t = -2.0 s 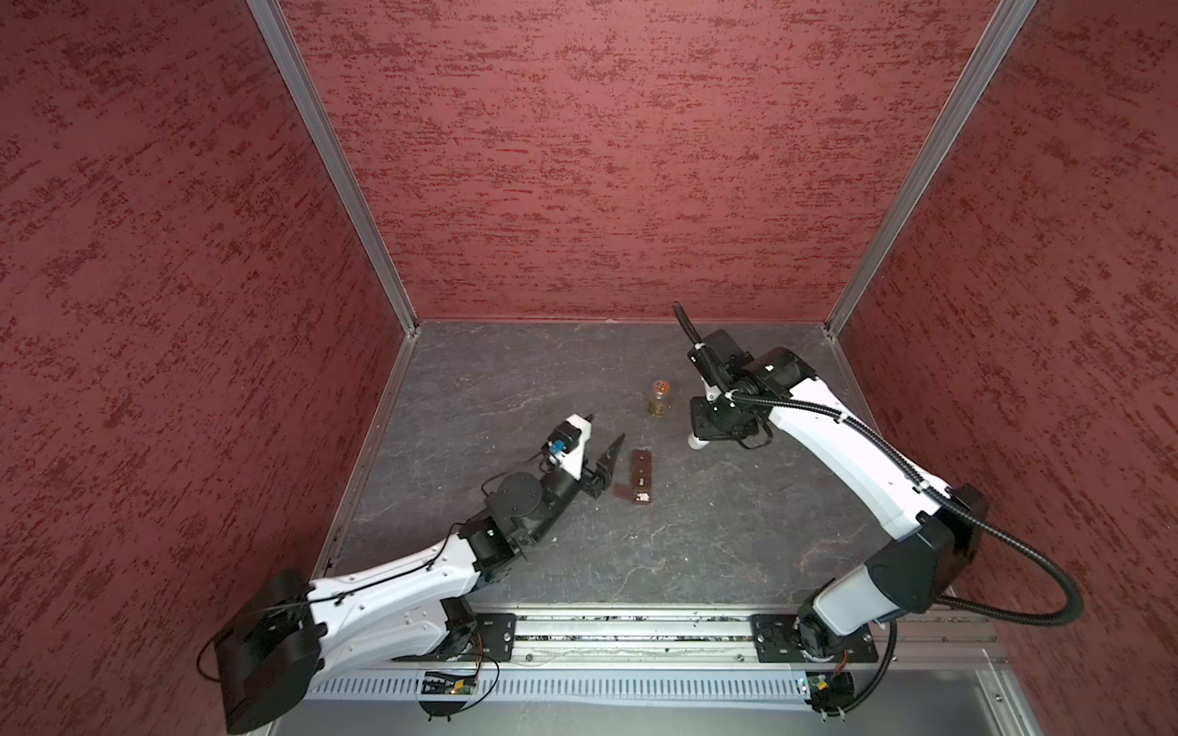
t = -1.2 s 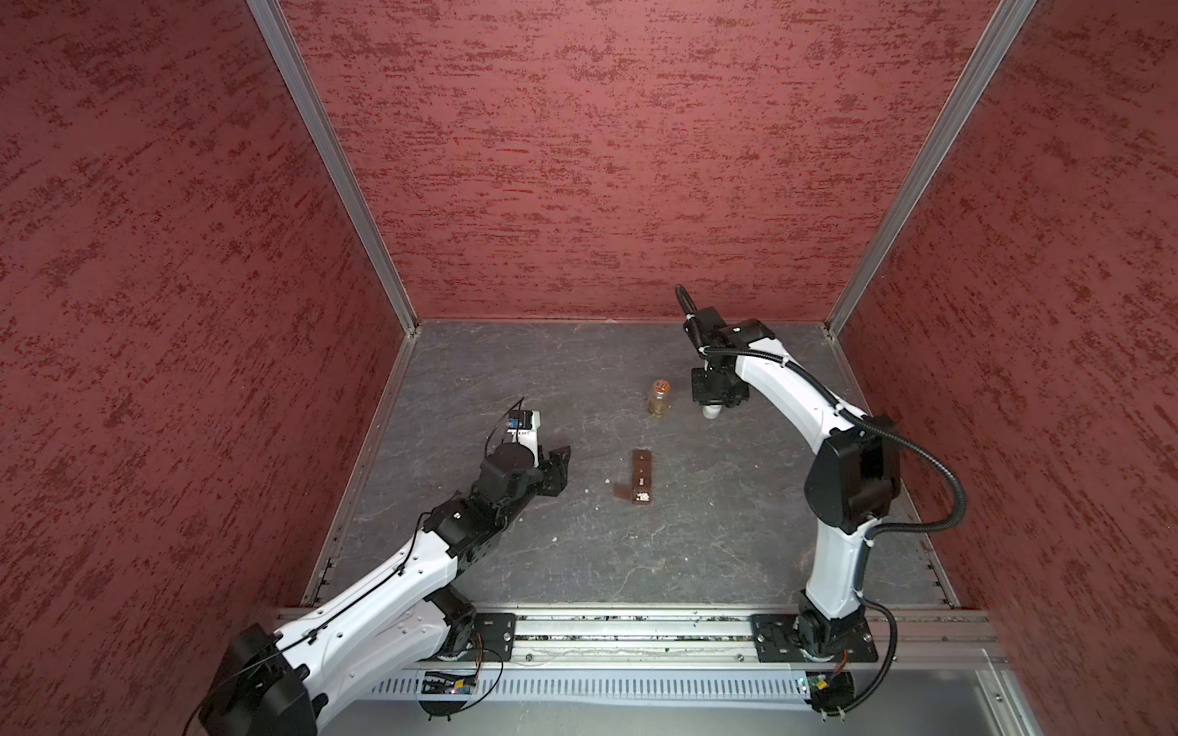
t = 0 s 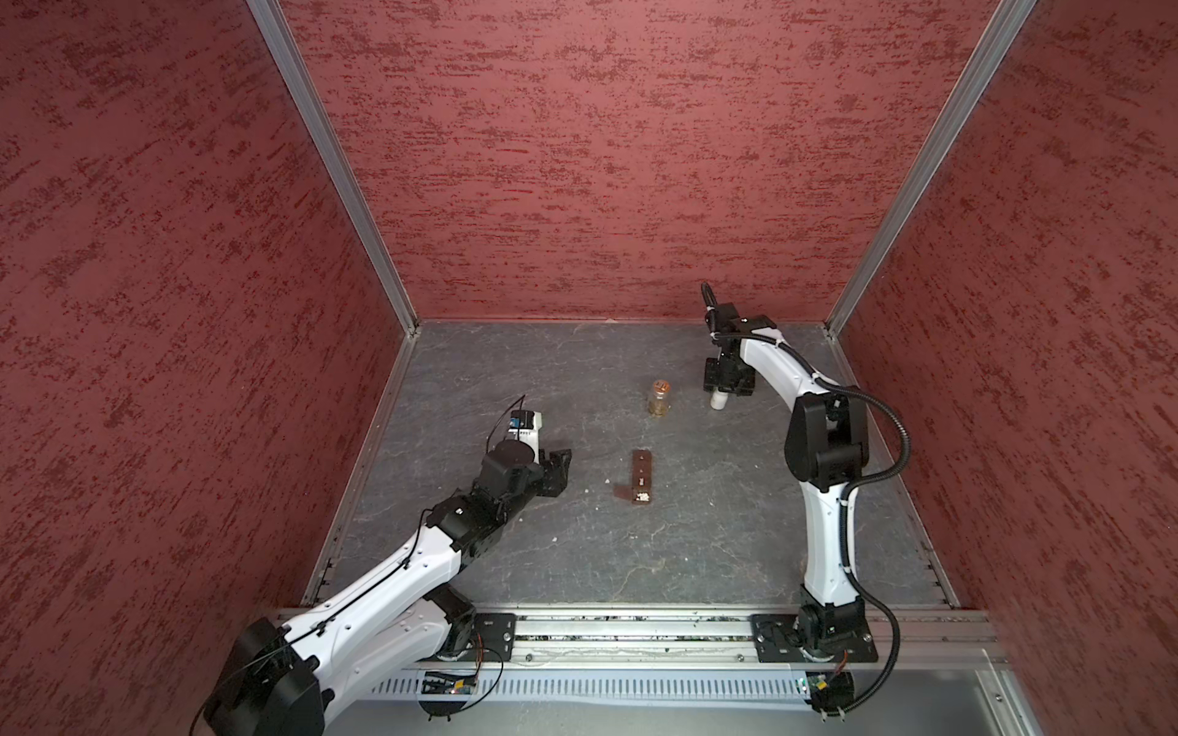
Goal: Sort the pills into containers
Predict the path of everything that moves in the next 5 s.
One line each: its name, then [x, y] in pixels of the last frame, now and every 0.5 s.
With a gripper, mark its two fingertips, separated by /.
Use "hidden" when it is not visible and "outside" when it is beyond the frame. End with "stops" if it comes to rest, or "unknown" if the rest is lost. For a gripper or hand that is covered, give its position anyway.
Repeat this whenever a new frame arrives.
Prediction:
robot's left gripper: [545, 452]/[570, 453] [548, 454]/[572, 455] [559, 465]/[579, 466] [584, 491]/[589, 490] [609, 490]/[610, 490] [620, 489]/[623, 488] [623, 494]/[641, 492] [627, 494]/[645, 493] [629, 491]/[646, 490] [625, 490]/[643, 488] [626, 470]/[643, 467]
robot's right gripper: [716, 390]/[740, 392] [716, 381]/[743, 385] [715, 373]/[743, 377] [691, 463]/[700, 465] [665, 477]/[670, 479] [657, 479]/[662, 481] [654, 473]/[666, 478] [652, 473]/[668, 477] [656, 479]/[669, 481] [657, 473]/[677, 474] [657, 472]/[678, 471]

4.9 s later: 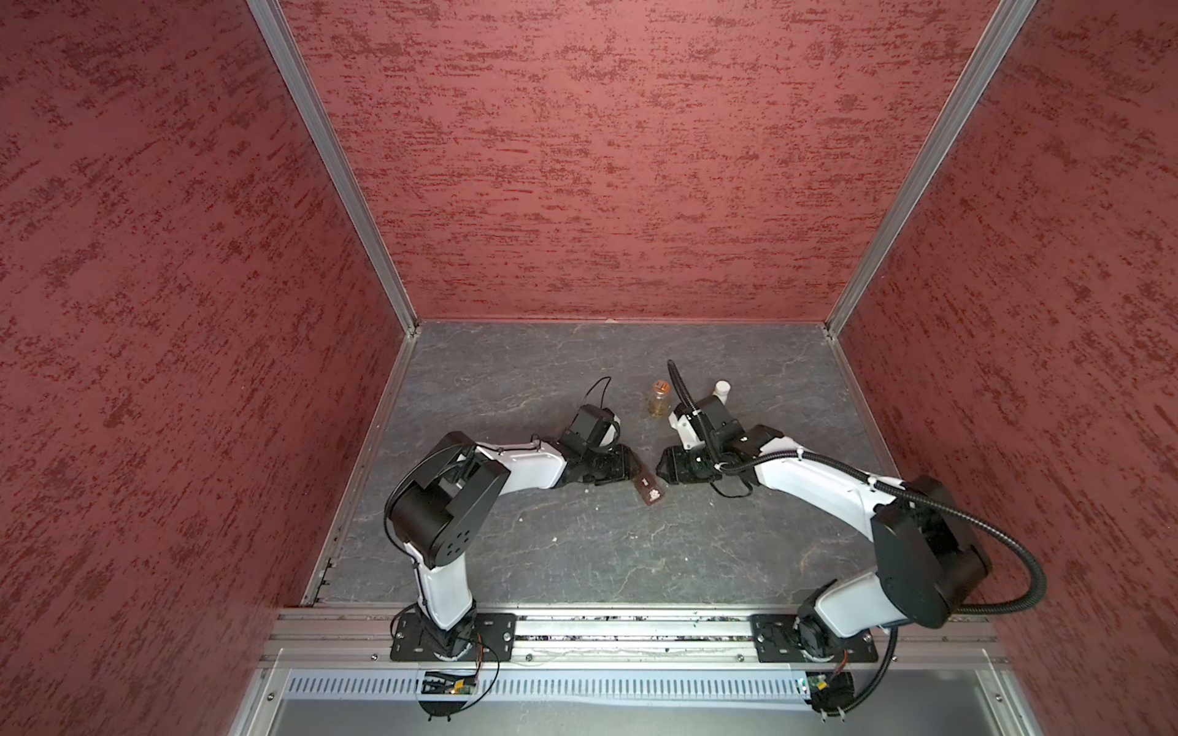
robot's left gripper: [624, 472]/[641, 469] [626, 472]/[642, 469] [626, 475]/[642, 472] [630, 473]/[643, 471] [632, 473]/[644, 472] [632, 473]/[644, 472] [632, 473]/[644, 472] [629, 469]/[646, 467] [630, 496]/[645, 495] stops
robot's right gripper: [657, 471]/[678, 471] [651, 473]/[673, 472] [650, 480]/[672, 479] [642, 487]/[665, 484] [637, 485]/[659, 481] [644, 486]/[661, 484] [649, 490]/[658, 490] stops

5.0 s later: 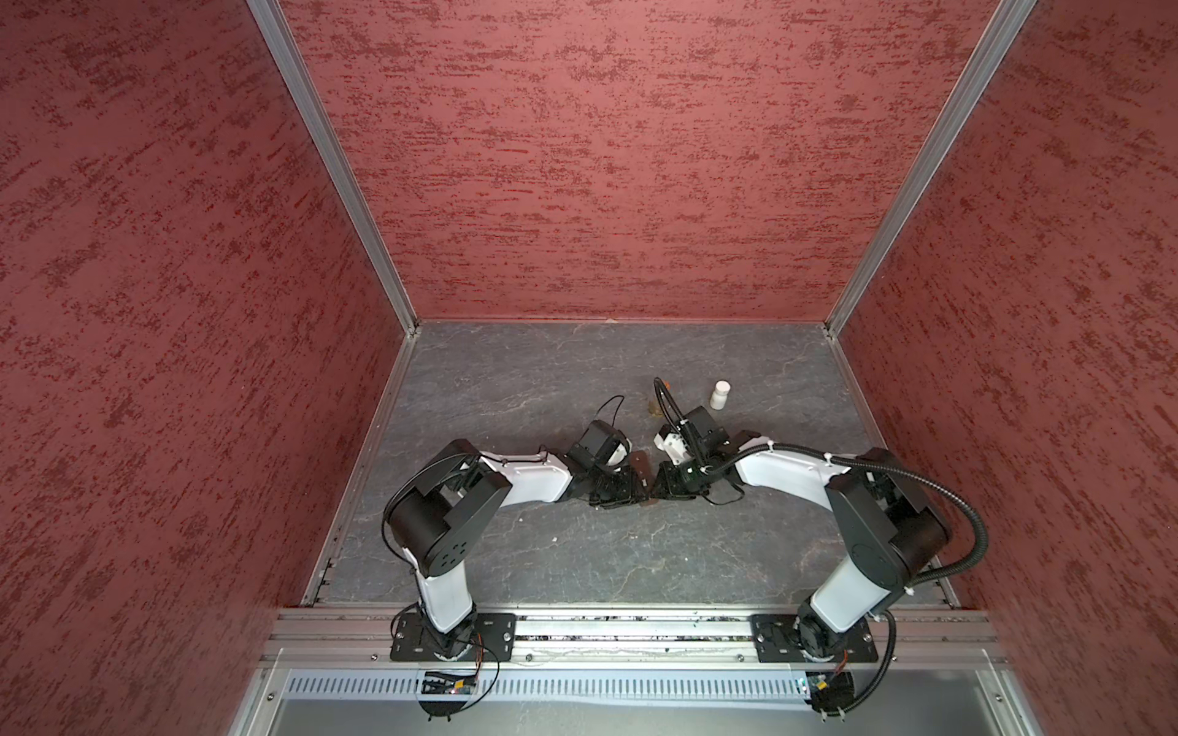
robot's left gripper: [636, 500]/[648, 498] [639, 498]/[648, 497] [640, 495]/[645, 494] [629, 492]/[645, 490] [582, 469]/[607, 464] [556, 480]/[584, 472] [555, 479]/[581, 471] [566, 475]/[590, 467] [621, 462]/[636, 455] [640, 461]/[653, 454] [646, 467]/[655, 463]
robot's right gripper: [650, 497]/[656, 497] [652, 496]/[656, 496] [655, 496]/[657, 496] [658, 489]/[670, 489] [656, 470]/[676, 472] [634, 473]/[662, 476] [641, 480]/[662, 482] stops

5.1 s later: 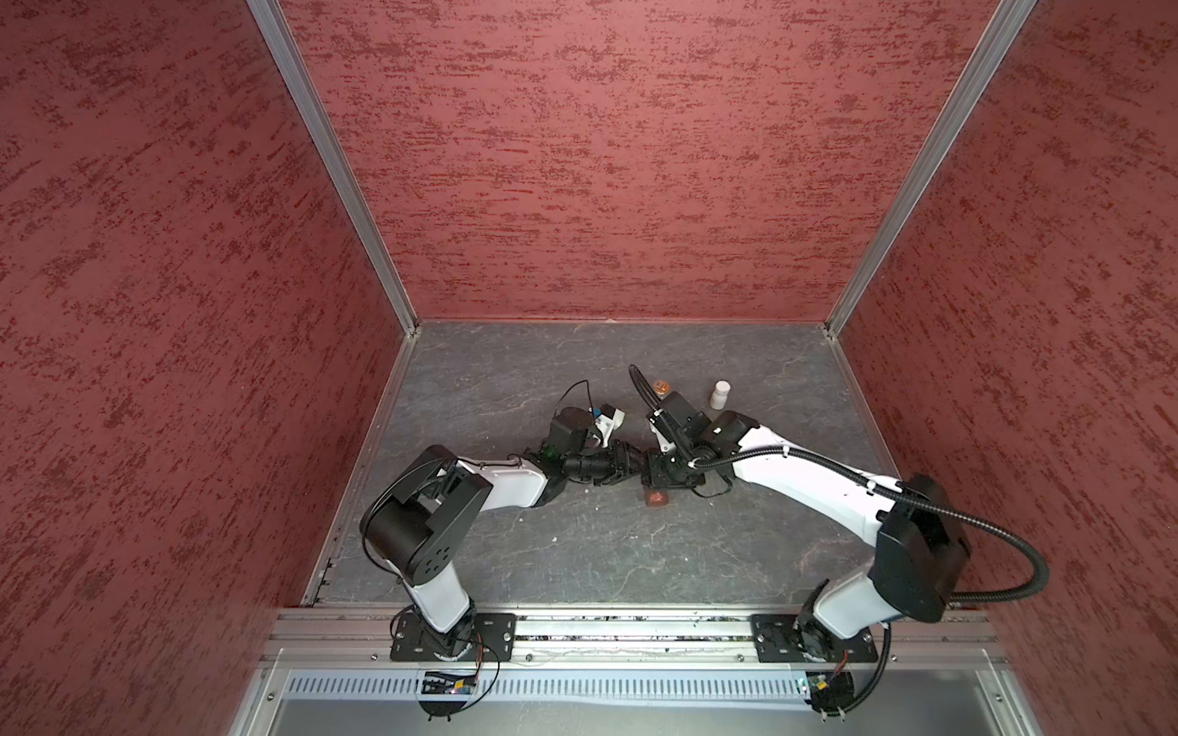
robot's left gripper: [647, 467]/[654, 463] [646, 467]/[652, 464] [641, 468]/[647, 465] [639, 468]/[645, 464] [628, 472]/[633, 469] [638, 472]/[644, 469] [632, 472]/[645, 464] [617, 476]/[636, 467] [609, 484]/[626, 479] [605, 483]/[626, 477] [582, 435]/[607, 435]
robot's right gripper: [643, 481]/[661, 481] [640, 484]/[660, 482] [630, 484]/[652, 483] [611, 486]/[632, 486] [631, 466]/[658, 465] [655, 463]/[682, 463] [658, 461]/[685, 462] [659, 463]/[686, 464] [661, 467]/[688, 467] [665, 459]/[692, 461] [652, 389]/[681, 393]

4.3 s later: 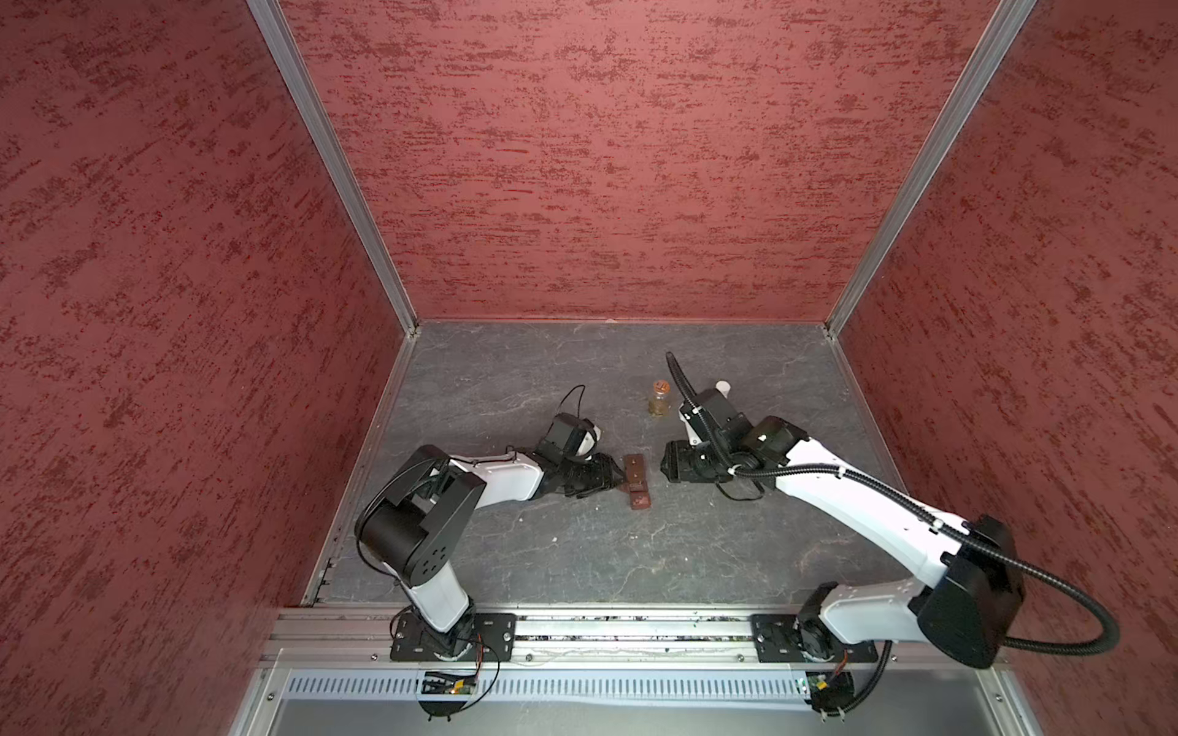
clear pill bottle with orange cap: [659, 397] [659, 397] [659, 397] [659, 397] [659, 397] [659, 394] [662, 395] [660, 410] [657, 425] stops
robot's left gripper: [607, 485]/[625, 480] [596, 451]/[620, 449] [572, 431]/[599, 433] [571, 432]/[598, 435] [568, 433]/[595, 435] [564, 429]/[591, 432] [597, 430]/[620, 452] [642, 408]/[662, 444] [651, 414]/[664, 447] stops
robot's right gripper: [663, 467]/[691, 467] [659, 414]/[687, 418] [654, 381]/[682, 384] [654, 386]/[679, 388] [657, 384]/[673, 385] [658, 384]/[674, 386] [670, 376]/[688, 380] [673, 394]/[691, 398] [669, 408]/[685, 413] stops

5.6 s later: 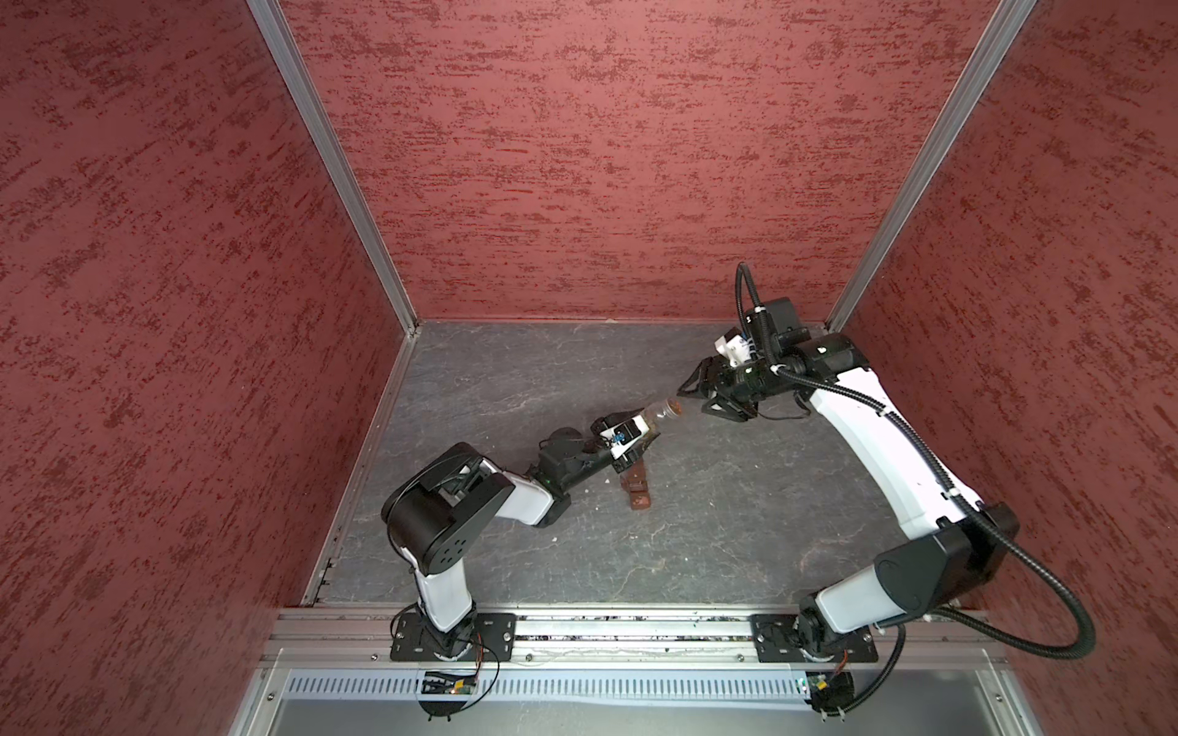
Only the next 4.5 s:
robot's right gripper: [679, 393]/[702, 409] [668, 390]/[689, 407] [666, 394]/[686, 409] [667, 399]/[680, 410] [663, 411]/[677, 412] [667, 425]/[680, 416] [674, 402]/[705, 389] [680, 375]/[708, 390] [675, 385]/[698, 402] [677, 393]/[691, 404]

